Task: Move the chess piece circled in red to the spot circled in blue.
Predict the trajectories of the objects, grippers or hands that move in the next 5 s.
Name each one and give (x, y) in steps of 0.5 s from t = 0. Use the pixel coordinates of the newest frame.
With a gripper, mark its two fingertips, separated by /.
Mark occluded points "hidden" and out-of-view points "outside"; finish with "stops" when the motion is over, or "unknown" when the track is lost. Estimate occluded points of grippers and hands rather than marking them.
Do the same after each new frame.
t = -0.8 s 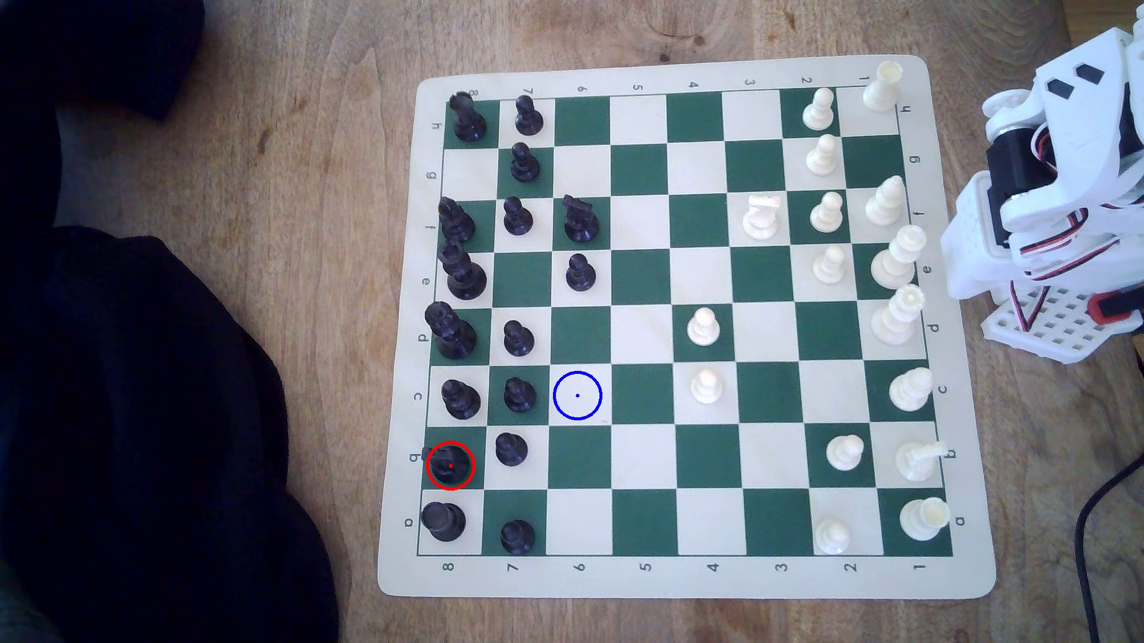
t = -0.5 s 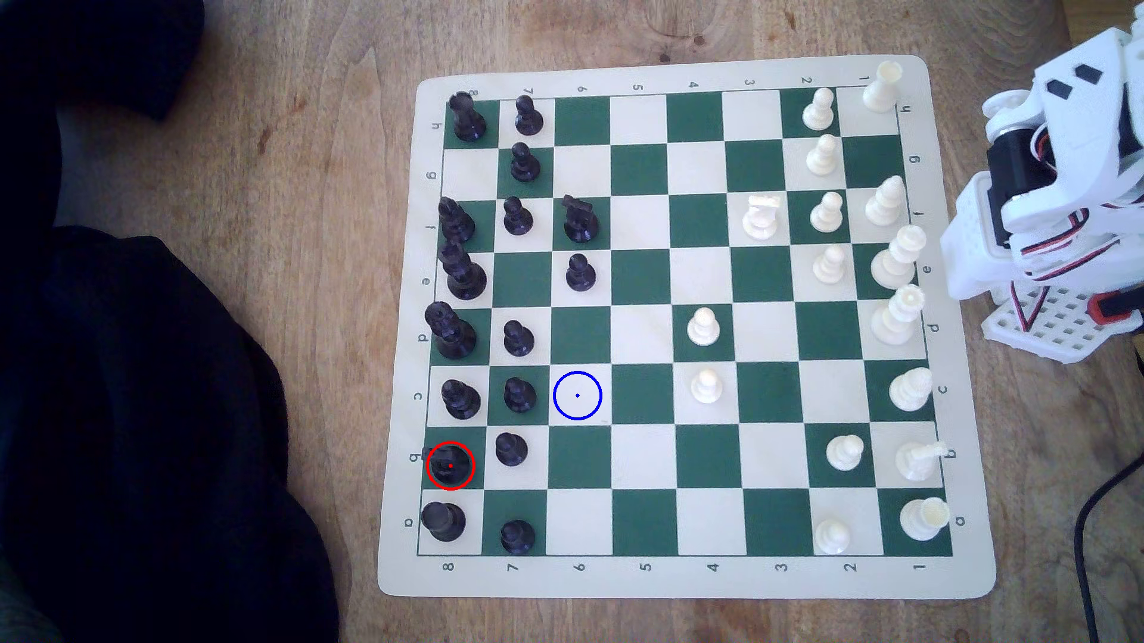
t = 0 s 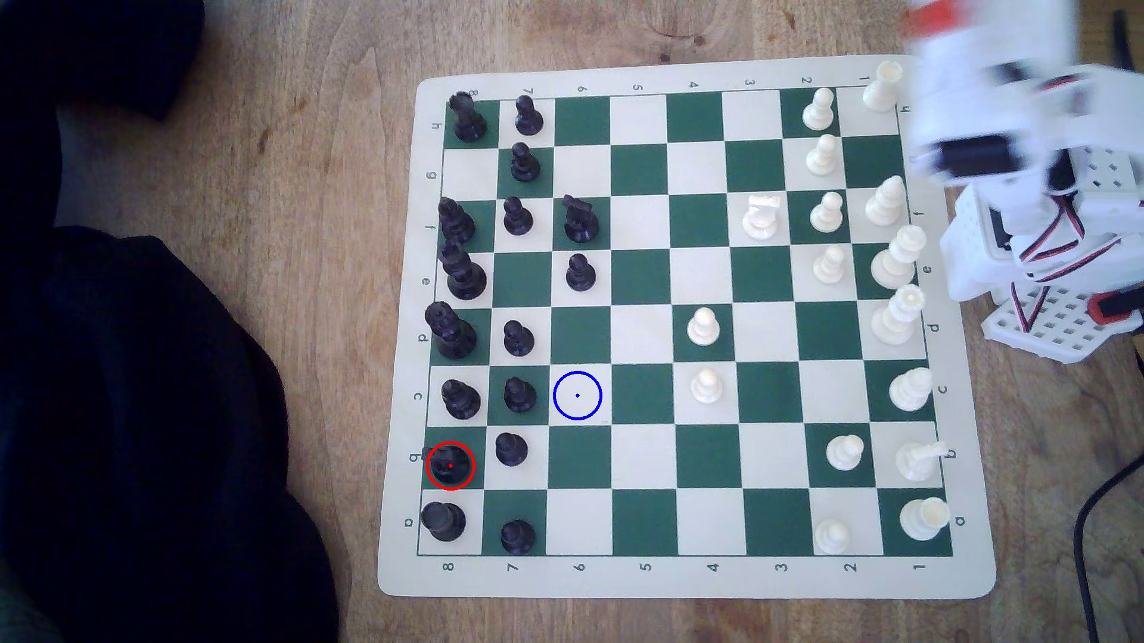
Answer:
gripper: outside (684, 111)/(684, 111) (562, 325)/(562, 325) (499, 407)/(500, 410) (460, 430)/(464, 450) (455, 432)/(459, 453) (438, 432)/(442, 453) (431, 445)/(434, 466) (426, 453)/(429, 470) (429, 454)/(430, 460) (406, 448)/(407, 453)

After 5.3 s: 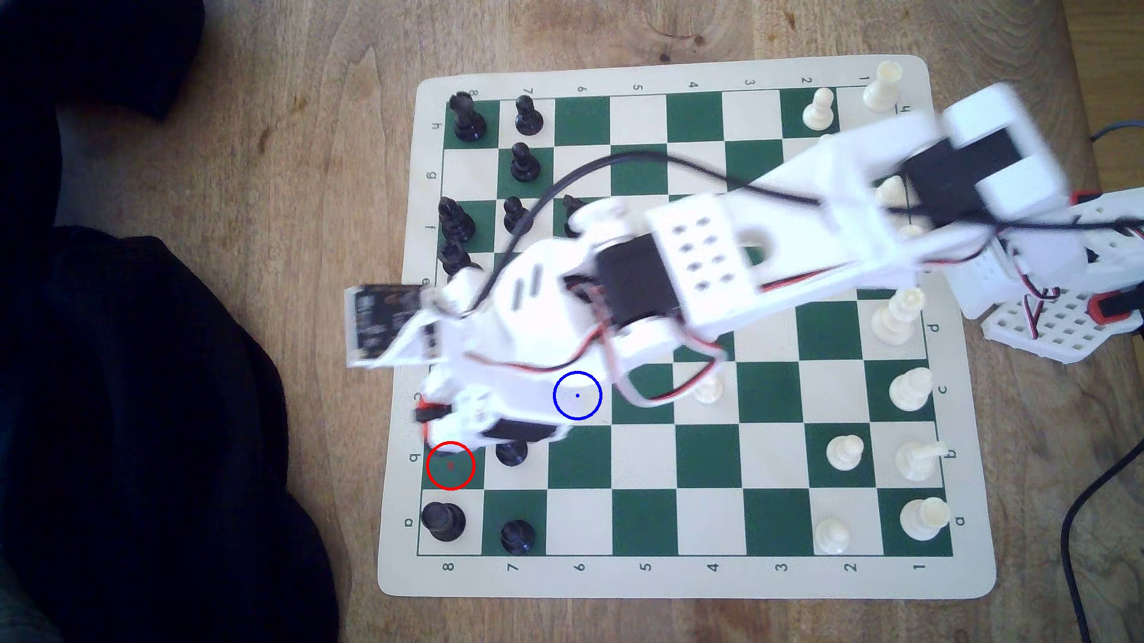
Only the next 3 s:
black knight chess piece: (438, 420) (542, 375) (579, 376) (581, 380) stops
gripper: (422, 423)/(423, 429) (529, 358)/(530, 364) (570, 364)/(572, 370) (563, 373)/(565, 379) (568, 383)/(570, 388) (559, 380)/(560, 385) (561, 382)/(572, 415)

